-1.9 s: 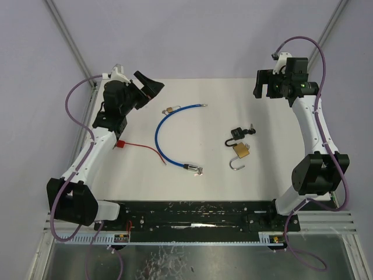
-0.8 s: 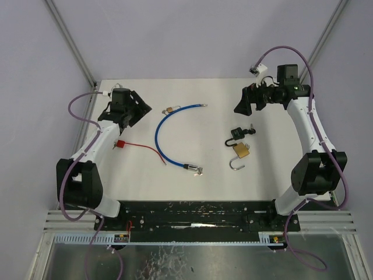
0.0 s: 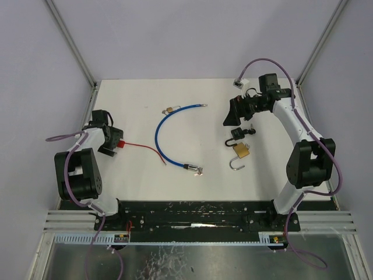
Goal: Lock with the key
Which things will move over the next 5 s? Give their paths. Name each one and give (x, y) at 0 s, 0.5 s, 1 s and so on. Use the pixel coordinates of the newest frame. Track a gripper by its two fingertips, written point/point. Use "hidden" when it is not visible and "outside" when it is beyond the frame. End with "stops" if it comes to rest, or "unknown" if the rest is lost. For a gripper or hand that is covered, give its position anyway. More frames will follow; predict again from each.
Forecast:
red cable lock: (138, 145) (138, 145) (138, 145) (148, 138) (179, 115) (206, 96) (212, 97) (218, 89) (225, 77) stops
robot's left gripper: (116, 151)/(120, 138) (118, 150)/(121, 138) (119, 147)/(121, 139) (120, 135)/(123, 130) (155, 91)/(158, 87) (193, 71)/(196, 69) (201, 70)/(205, 69) (198, 69)/(205, 68) (187, 72)/(199, 76) (216, 81)/(222, 87) (231, 85)/(232, 86)
robot's right gripper: (224, 124)/(233, 118) (221, 126)/(230, 120) (221, 126)/(230, 120) (221, 124)/(229, 117) (219, 100)/(224, 88) (206, 93)/(213, 81) (203, 92)/(209, 86) (204, 86)/(204, 86) (217, 70)/(217, 70) (220, 68)/(220, 68) (220, 71)/(220, 71)

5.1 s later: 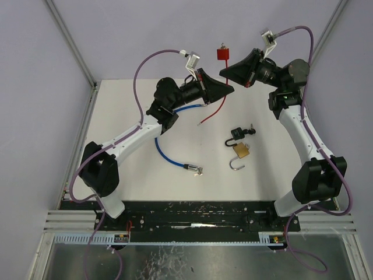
red cable lock: (227, 78) (225, 83) (224, 88) (223, 91) (223, 91) (224, 94) (223, 100) (222, 105) (218, 109) (208, 113) (202, 116)
robot's left gripper: (231, 85)/(232, 86) (227, 92)/(227, 93) (224, 98)/(224, 98) (224, 98)/(224, 98) (224, 99)/(225, 99) (224, 94)/(228, 100) (229, 88)/(232, 92) (232, 89)/(233, 90) (231, 92)/(231, 92) (220, 98)/(220, 98) (217, 105)/(217, 105)
robot's right gripper: (220, 72)/(220, 72) (220, 84)/(221, 78) (222, 84)/(224, 77) (225, 77)/(227, 71) (226, 72)/(227, 70) (226, 74)/(226, 72) (225, 79)/(225, 77) (223, 82)/(223, 80) (223, 89)/(223, 82) (232, 90)/(236, 78) (229, 96)/(232, 87)

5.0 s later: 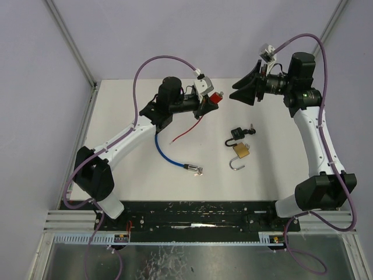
red cable lock: (202, 116) (192, 122) (180, 126) (178, 123) (179, 125) (179, 126) (178, 129) stops
robot's left gripper: (217, 105)/(217, 105) (216, 114)/(216, 114) (195, 123)/(195, 123) (194, 121)/(194, 121) (197, 122)/(197, 122) (196, 123)/(196, 123) (195, 127)/(195, 128) (192, 126)/(192, 127) (192, 126)/(192, 126) (194, 126)/(194, 126) (196, 128)/(196, 128)
robot's right gripper: (230, 96)/(232, 87) (228, 105)/(230, 90) (224, 128)/(222, 113) (213, 127)/(210, 114) (208, 126)/(206, 117) (207, 122)/(207, 120) (208, 121)/(208, 121) (210, 124)/(209, 122) (210, 120)/(208, 113) (210, 116)/(209, 111) (210, 121)/(209, 116)

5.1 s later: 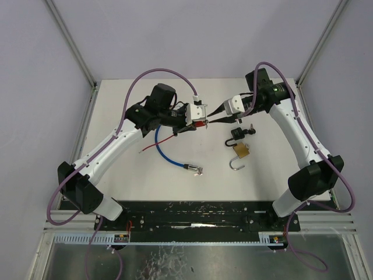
robot's left gripper: (196, 128)/(196, 128) (196, 129)/(196, 129) (195, 127)/(195, 128) (193, 125)/(193, 125) (192, 124)/(192, 125) (193, 123)/(193, 124) (193, 123)/(194, 124) (194, 123)/(194, 123) (192, 123)/(192, 123) (189, 126)/(189, 126) (188, 129)/(188, 129)
robot's right gripper: (209, 122)/(207, 117) (206, 122)/(206, 121) (205, 121)/(205, 120) (205, 116)/(204, 115) (209, 117)/(209, 114) (204, 121)/(204, 117) (202, 120)/(202, 117) (202, 119)/(202, 119) (202, 122)/(202, 122) (203, 119)/(204, 118) (207, 122)/(209, 114)

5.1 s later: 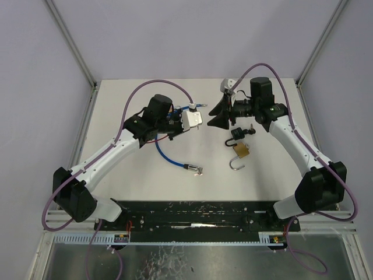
red cable lock: (176, 131) (176, 131) (177, 132) (177, 132) (177, 132) (177, 132) (177, 130) (177, 129) (185, 124) (189, 125) (189, 123)
robot's left gripper: (188, 129)/(188, 130) (190, 129)/(190, 130) (191, 129)/(191, 129) (191, 129)/(191, 130) (192, 130)/(192, 130) (192, 129)/(192, 130) (191, 127)/(191, 127) (191, 126)/(191, 126) (199, 116)/(199, 116) (205, 113)/(206, 114) (206, 110)/(206, 110)
robot's right gripper: (208, 124)/(209, 115) (203, 125)/(202, 120) (200, 121)/(200, 118) (200, 121)/(200, 117) (201, 123)/(201, 120) (201, 120)/(201, 120) (200, 120)/(201, 118) (209, 117)/(210, 109) (208, 126)/(209, 122) (207, 115)/(209, 112) (206, 108)/(209, 106)

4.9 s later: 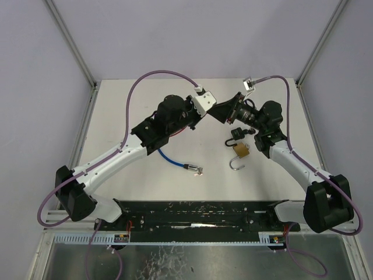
robot's right gripper: (206, 109)/(209, 107) (205, 107)/(208, 105) (205, 108)/(207, 104) (203, 103)/(206, 100) (203, 103)/(206, 101) (202, 104)/(209, 99) (212, 103)/(217, 96) (213, 107)/(216, 103) (208, 110)/(210, 107) (205, 105)/(208, 103) (205, 105)/(206, 104)

